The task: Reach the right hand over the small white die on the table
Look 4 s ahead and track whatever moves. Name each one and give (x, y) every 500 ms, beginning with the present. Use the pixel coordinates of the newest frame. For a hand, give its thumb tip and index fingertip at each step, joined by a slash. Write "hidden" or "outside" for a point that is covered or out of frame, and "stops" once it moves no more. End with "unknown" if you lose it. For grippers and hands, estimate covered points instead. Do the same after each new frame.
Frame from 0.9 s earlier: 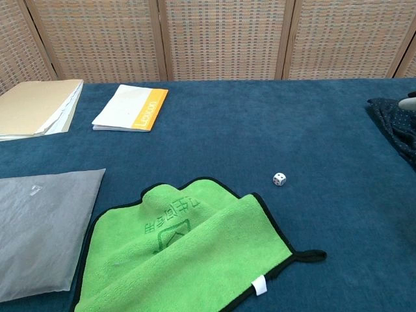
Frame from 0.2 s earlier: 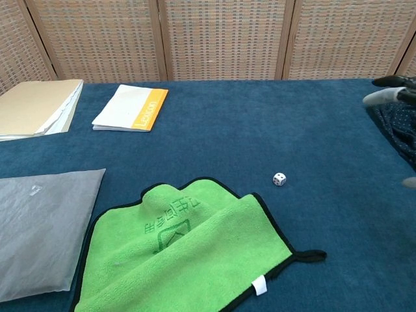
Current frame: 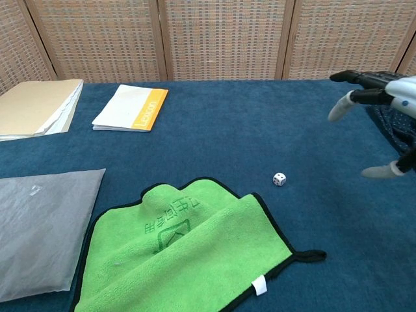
small white die: (280, 179) (280, 179) (280, 179) (280, 179) (282, 181) (282, 171) (293, 143) (313, 160) (348, 156)
five-fingered robot hand: (363, 173)/(331, 118) (280, 188)/(264, 160) (272, 182)/(262, 164) (280, 185)/(272, 171) (286, 187)/(279, 175) (285, 178)/(281, 165) (299, 144)/(293, 130) (324, 137)/(306, 114) (332, 147)/(303, 107)

